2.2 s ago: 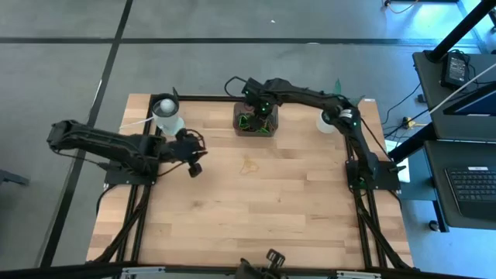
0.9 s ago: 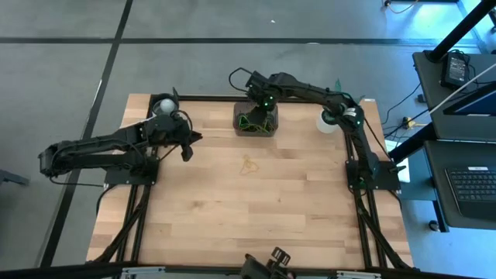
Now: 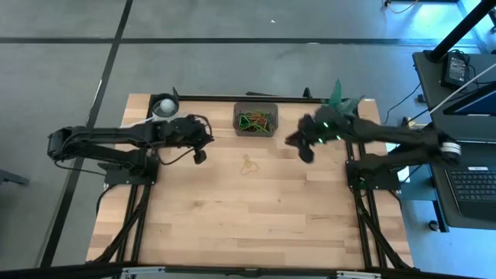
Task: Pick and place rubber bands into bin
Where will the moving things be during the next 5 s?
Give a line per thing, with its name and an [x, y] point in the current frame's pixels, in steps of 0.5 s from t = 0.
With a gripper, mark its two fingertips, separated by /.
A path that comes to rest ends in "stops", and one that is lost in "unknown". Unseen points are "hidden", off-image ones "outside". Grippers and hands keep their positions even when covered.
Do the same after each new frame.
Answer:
yellow rubber band: [249, 166] [249, 166] [249, 166] [249, 166] [249, 166] [249, 166] hidden [259, 124] [256, 118] stops
robot's left gripper: [213, 138]/[214, 139] [227, 145]/[227, 147] [241, 151]/[242, 153] [249, 154]/[249, 160] [247, 157]/[246, 164] [247, 163]/[247, 163] [254, 150]/[254, 150] [252, 115]/[252, 115] [250, 110]/[250, 110] [250, 114]/[250, 114] [250, 114]/[251, 118]
robot's right gripper: [283, 141]/[284, 137] [300, 167]/[300, 167] [309, 172]/[309, 172] [321, 165]/[321, 165] [320, 165]/[320, 165] [320, 165]/[320, 165] [313, 166]/[313, 166] [312, 161]/[312, 161] stops

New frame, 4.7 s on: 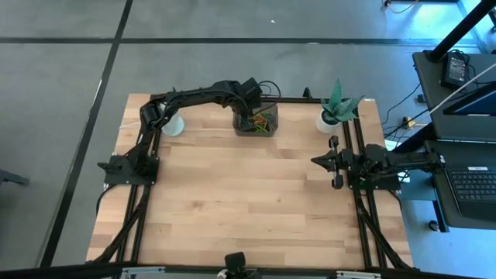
robot's left gripper: [250, 113]/[251, 115] [250, 115]/[251, 119] [240, 122]/[241, 126] [234, 151]/[234, 151] [213, 161]/[213, 161] [198, 164]/[198, 164] [197, 159]/[197, 159] stops

